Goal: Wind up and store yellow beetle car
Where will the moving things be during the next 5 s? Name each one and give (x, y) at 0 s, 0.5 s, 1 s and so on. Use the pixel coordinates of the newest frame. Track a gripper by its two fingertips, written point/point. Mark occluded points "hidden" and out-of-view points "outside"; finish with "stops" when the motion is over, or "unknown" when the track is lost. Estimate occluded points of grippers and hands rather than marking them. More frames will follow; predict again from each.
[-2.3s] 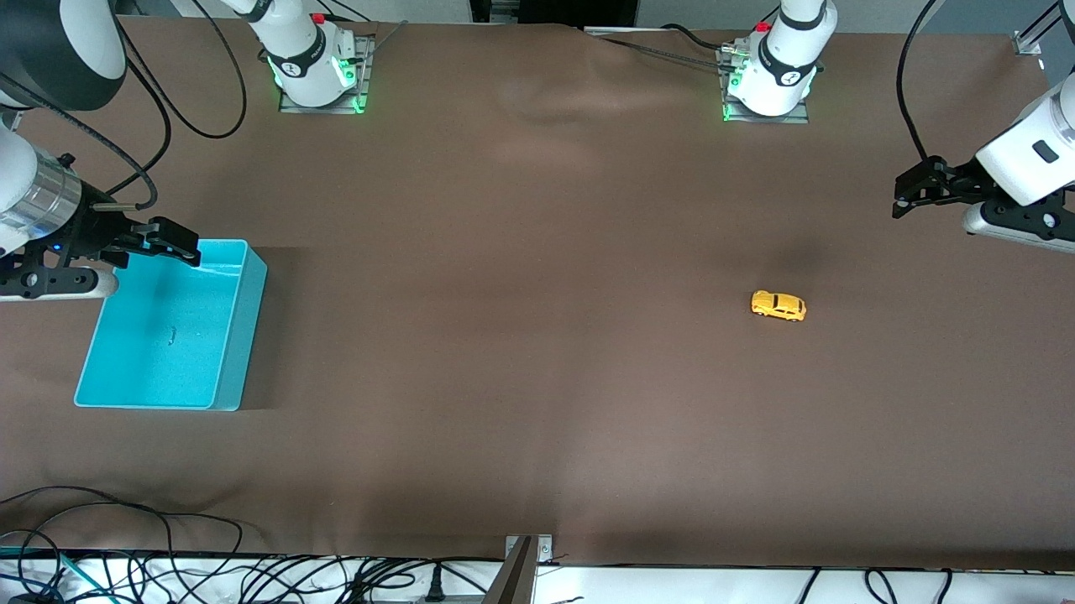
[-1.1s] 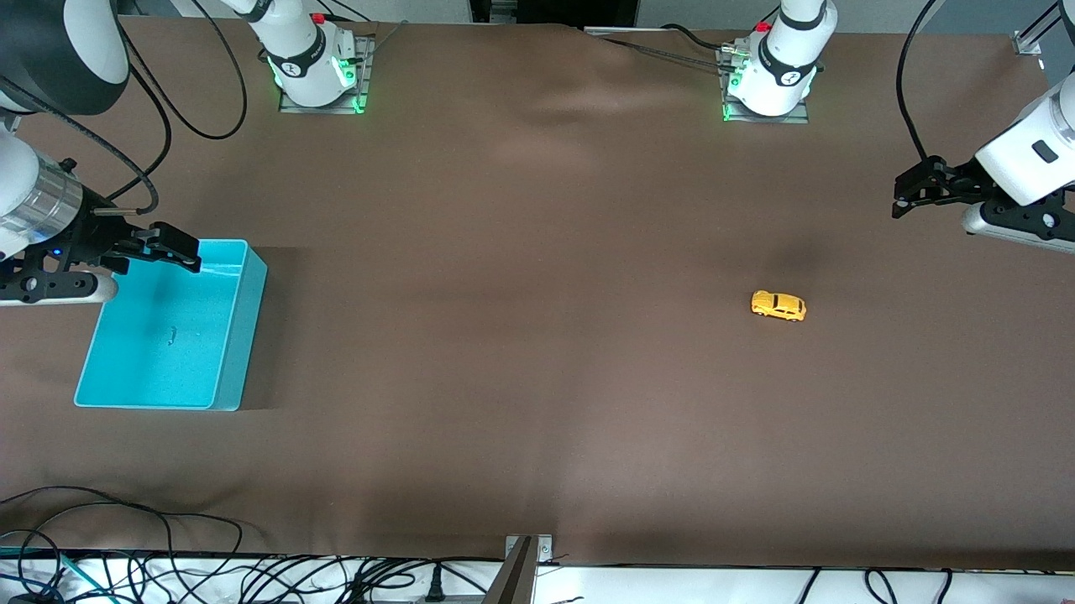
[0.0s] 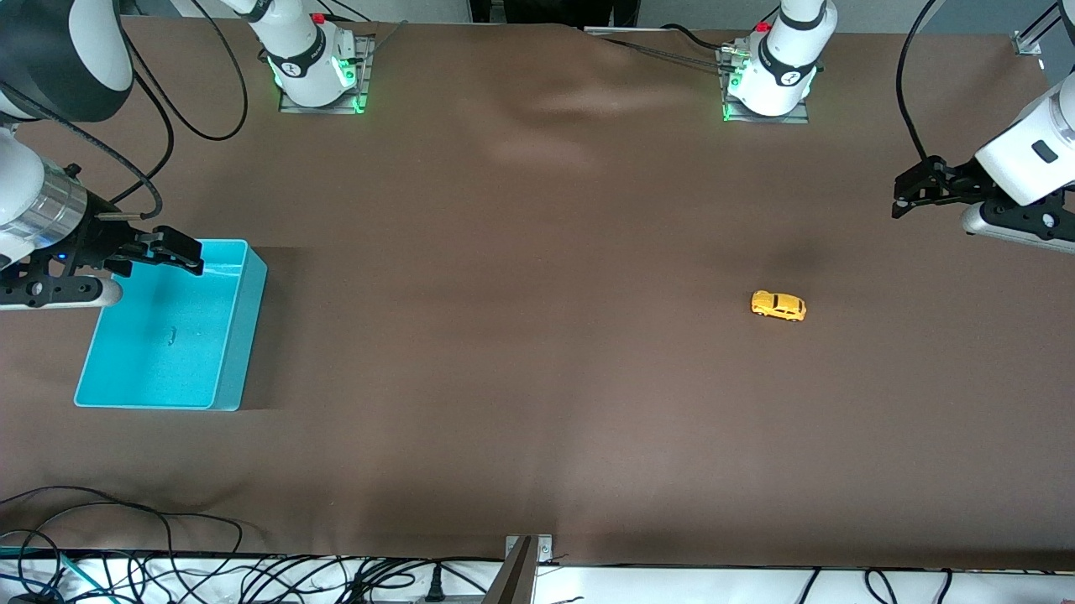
robot's left gripper: (897, 211)/(965, 226) (896, 213)/(963, 228) (883, 228)/(946, 243) (868, 230)/(928, 250) (852, 219)/(898, 255) (824, 232)/(858, 274) (803, 262)/(819, 307) (791, 281)/(795, 326) (777, 280)/(778, 324) stops
robot's right gripper: (132, 270)/(197, 268) (121, 255)/(188, 252) (112, 237)/(179, 234) (118, 239)/(184, 237) (122, 243)/(187, 241) stops

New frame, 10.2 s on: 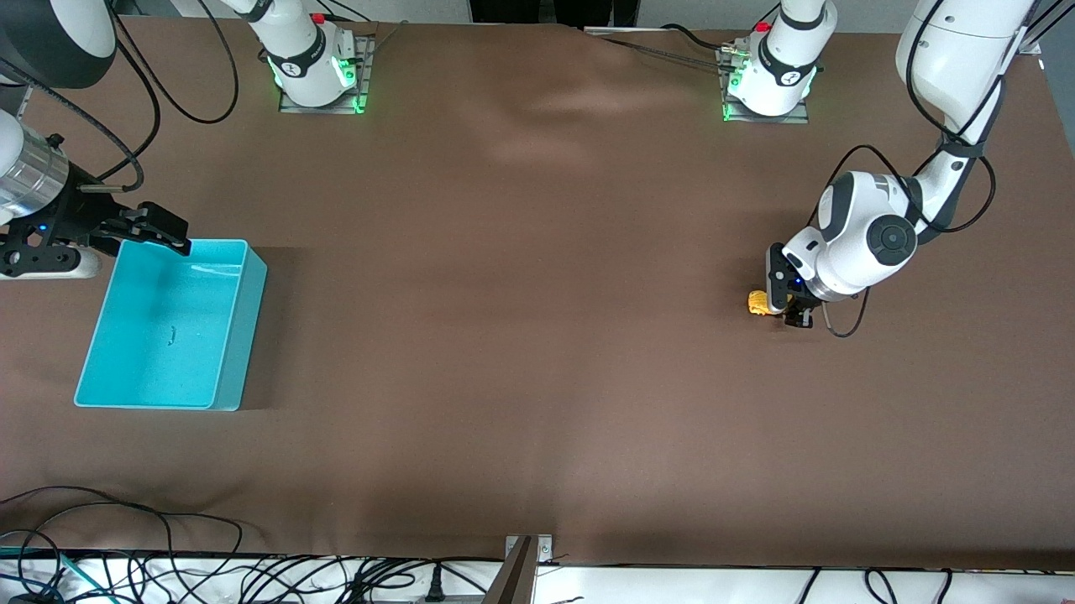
yellow beetle toy car: (774, 305) (839, 309) (861, 309) (867, 309) (870, 310) (781, 306) (617, 301) (362, 302) (297, 308) stops
robot's left gripper: (781, 295)/(782, 315) (844, 299)/(846, 319) (870, 301)/(872, 321) (871, 301)/(873, 321) (874, 301)/(876, 321) (880, 288)/(884, 329) (904, 267)/(911, 315) (925, 249)/(944, 296) (940, 239)/(968, 284) (938, 238)/(984, 274) (912, 226)/(970, 244)

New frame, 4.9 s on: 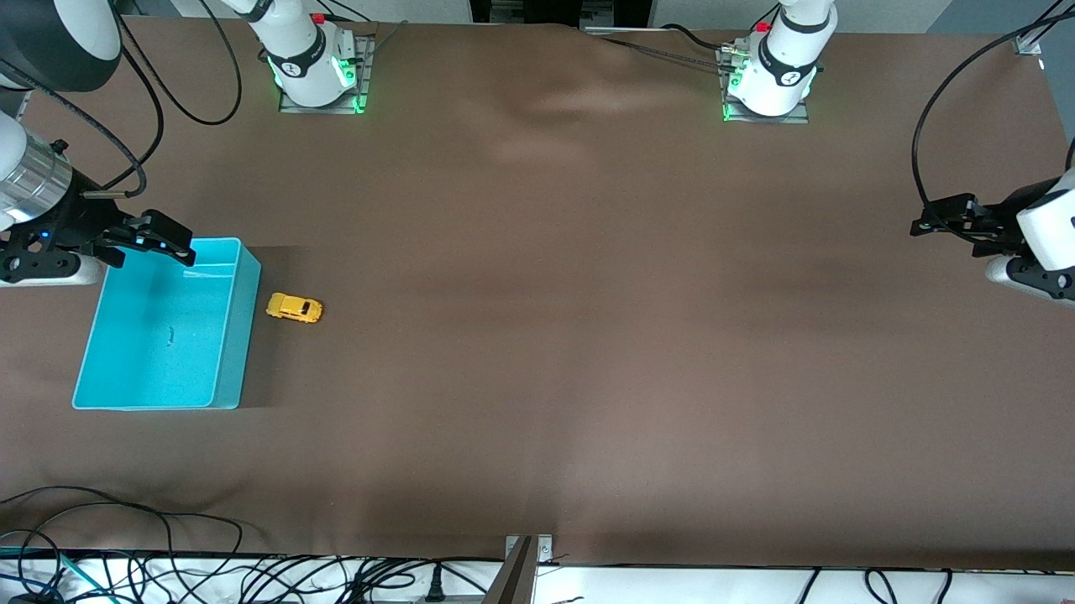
robot's left gripper: (916, 228)/(973, 248) (898, 209)/(964, 218) (920, 181)/(987, 187) (931, 174)/(999, 179) (947, 179)/(1014, 182) (940, 182)/(1006, 185) (922, 180)/(989, 186) stops
robot's right gripper: (125, 261)/(189, 260) (133, 263)/(197, 260) (152, 264)/(215, 259) (155, 264)/(218, 259) (181, 289)/(239, 268) (247, 301)/(287, 266) (264, 316)/(291, 276) (284, 317)/(304, 276) (281, 329)/(295, 288) (291, 322)/(299, 297) (296, 313)/(300, 292)

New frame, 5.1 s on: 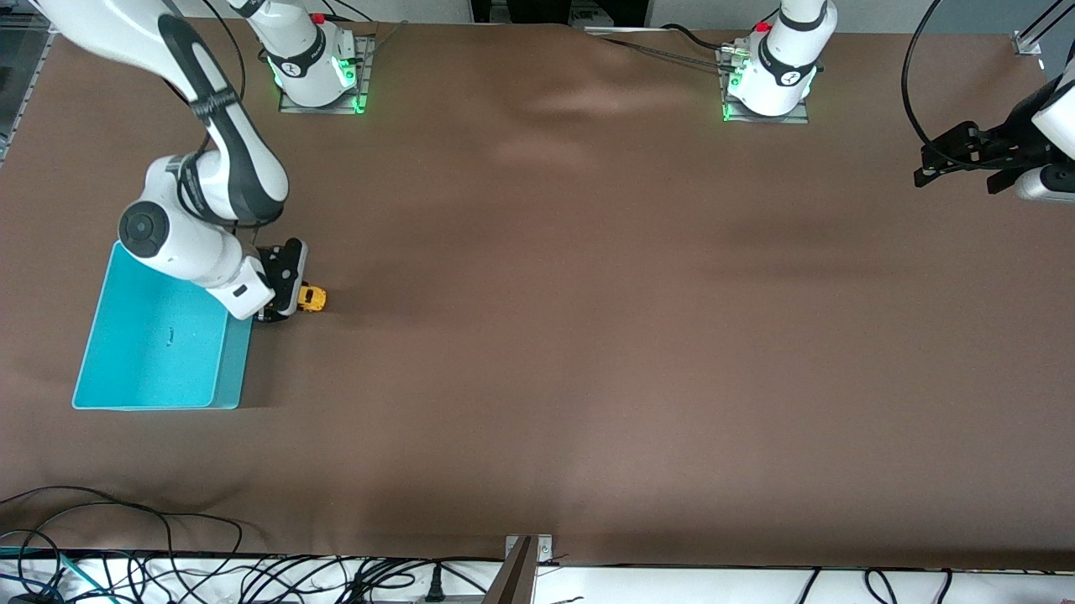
yellow beetle toy car: (299, 297) (271, 270) (194, 265) (168, 262) (172, 275) stops
robot's right gripper: (297, 307)/(301, 286) (269, 281)/(272, 258) (191, 276)/(191, 255) (169, 274)/(167, 254) (173, 292)/(170, 273) (174, 288)/(172, 268) (179, 288)/(176, 263) (177, 309)/(174, 266) (152, 323)/(158, 275) (136, 318)/(165, 270) (132, 301)/(180, 269)

